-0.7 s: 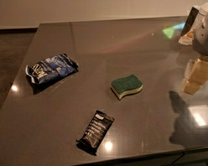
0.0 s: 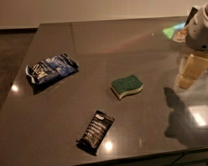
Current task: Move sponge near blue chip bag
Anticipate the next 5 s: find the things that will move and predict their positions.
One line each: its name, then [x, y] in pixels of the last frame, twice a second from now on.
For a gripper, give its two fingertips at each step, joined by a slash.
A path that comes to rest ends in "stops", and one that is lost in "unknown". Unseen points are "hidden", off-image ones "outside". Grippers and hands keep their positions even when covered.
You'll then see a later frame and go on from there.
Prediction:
green and yellow sponge: [127, 86] [127, 86] [127, 86] [127, 86] [127, 86] [127, 86] [127, 86] [127, 87] [123, 82] [116, 75] [103, 71]
robot gripper with tan fingers: [180, 91]/[174, 40] [164, 86]/[158, 40] [153, 90]/[145, 47] [145, 96]/[135, 55] [141, 100]/[130, 61] [138, 103]/[126, 65] [135, 101]/[125, 70] [133, 95]/[127, 75] [128, 88]/[124, 71] [120, 81]/[117, 66] [106, 78]/[105, 63]

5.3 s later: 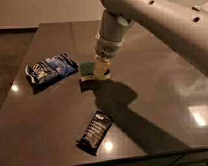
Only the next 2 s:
green and yellow sponge: [95, 71] [87, 73] [82, 75] stops
robot gripper with tan fingers: [98, 78]/[97, 63] [89, 79]/[90, 65] [84, 81]/[85, 66] stops

